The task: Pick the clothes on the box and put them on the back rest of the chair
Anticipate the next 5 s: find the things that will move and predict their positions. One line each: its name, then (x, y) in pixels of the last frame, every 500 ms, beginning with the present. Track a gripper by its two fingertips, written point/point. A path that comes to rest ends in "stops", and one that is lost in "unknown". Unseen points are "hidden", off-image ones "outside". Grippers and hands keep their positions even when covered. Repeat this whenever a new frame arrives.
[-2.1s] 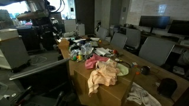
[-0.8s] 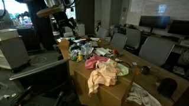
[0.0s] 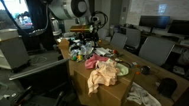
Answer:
peach shirt: (102, 75) (102, 75) (102, 75) (102, 75) (102, 75) (102, 75) (102, 75) (98, 72) (88, 62) (76, 52) (66, 52)
gripper: (95, 46)/(86, 45) (102, 57)/(93, 56) (104, 63)/(96, 62) (103, 67)/(95, 64) (107, 65)/(99, 63) (106, 64)/(100, 63) (103, 65)/(102, 65) (97, 60)/(96, 60) (89, 45)/(88, 45) (76, 32)/(75, 33) (60, 29)/(59, 29)

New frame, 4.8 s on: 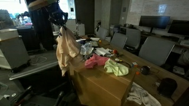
peach shirt: (68, 50) (64, 56) (60, 62) (56, 67) (53, 64) (49, 61) (45, 58) (43, 61) (44, 64) (45, 66) (45, 67)
gripper: (66, 29)/(66, 30) (52, 30)/(52, 30) (51, 38)/(50, 38) (54, 46)/(54, 46) (52, 46)/(52, 46) (44, 41)/(44, 42) (38, 39)/(37, 40) (36, 43)/(35, 43) (42, 50)/(41, 50) (43, 53)/(42, 53) (45, 53)/(40, 53)

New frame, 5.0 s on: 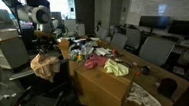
gripper: (45, 53)/(40, 53) (51, 51)/(40, 51) (62, 45)/(50, 44) (80, 38)/(70, 37) (95, 38)/(86, 38) (108, 42)/(100, 43) (108, 48)/(102, 49) (104, 54)/(98, 55) (103, 55)/(96, 54) (106, 59)/(98, 58) (108, 66)/(101, 63)

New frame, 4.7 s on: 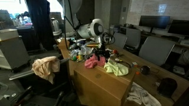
light green cloth: (116, 68) (116, 68) (117, 69) (116, 68) (116, 68) (114, 66) (105, 56) (95, 44) (75, 43) (57, 46) (46, 50)
gripper: (107, 62)/(100, 61) (108, 68)/(101, 65) (109, 70)/(102, 67) (107, 72)/(104, 70) (106, 71)/(106, 70) (106, 65)/(106, 65) (103, 49)/(103, 49) (93, 38)/(93, 38) (73, 37)/(72, 37) (55, 40)/(55, 40) (45, 44)/(45, 44)

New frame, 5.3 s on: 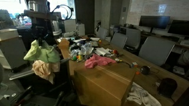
light green cloth: (42, 53) (40, 52) (42, 53) (42, 56) (43, 57) (46, 59) (47, 60) (47, 60) (48, 59) (50, 57) (50, 57)
gripper: (42, 46)/(41, 46) (39, 45)/(38, 45) (41, 46)/(41, 46) (43, 49)/(43, 50) (45, 53)/(44, 53) (48, 56)/(47, 56) (51, 57)/(50, 57) (53, 57)/(50, 58) (55, 55)/(46, 58) (57, 53)/(45, 57) (70, 47)/(61, 52)

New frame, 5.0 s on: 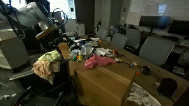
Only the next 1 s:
gripper: (70, 47)/(61, 52) (84, 43)/(75, 47) (87, 46)/(77, 48)

